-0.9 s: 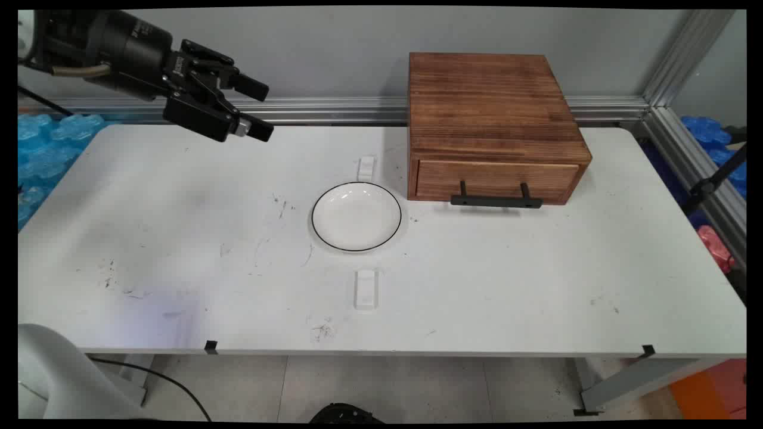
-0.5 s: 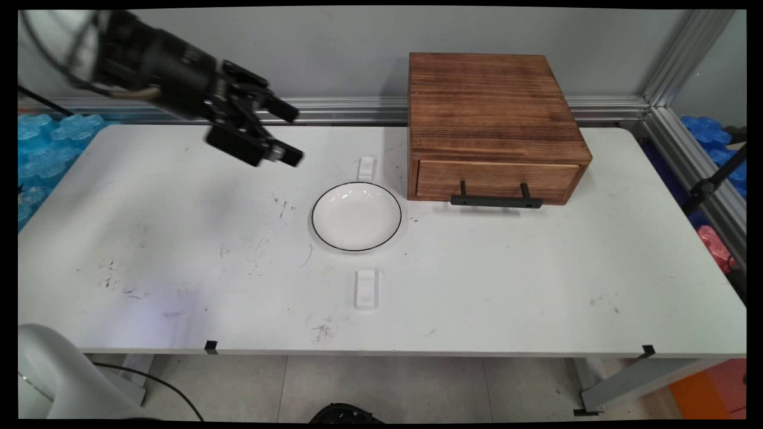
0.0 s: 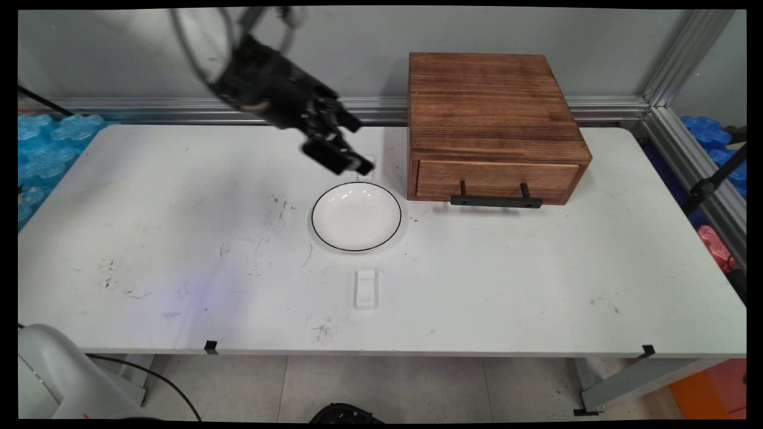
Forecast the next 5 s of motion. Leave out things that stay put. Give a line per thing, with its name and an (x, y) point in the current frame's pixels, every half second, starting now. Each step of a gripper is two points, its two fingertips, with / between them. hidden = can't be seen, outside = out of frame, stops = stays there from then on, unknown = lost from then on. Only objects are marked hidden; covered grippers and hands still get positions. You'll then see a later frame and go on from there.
wooden drawer with black handle: (490, 155) (490, 155) (490, 155) (490, 155) (491, 157) (492, 161) (493, 166) (498, 184) (504, 202) (510, 224) (514, 238)
robot gripper: (358, 126)/(370, 169) (418, 143)/(431, 184) (451, 162)/(461, 200) (470, 174)/(478, 212) (478, 185)/(485, 225) (484, 196)/(491, 237) (489, 209)/(496, 252) (490, 237)/(498, 284) (492, 266)/(500, 316) (497, 298)/(505, 353) (503, 319)/(511, 379)

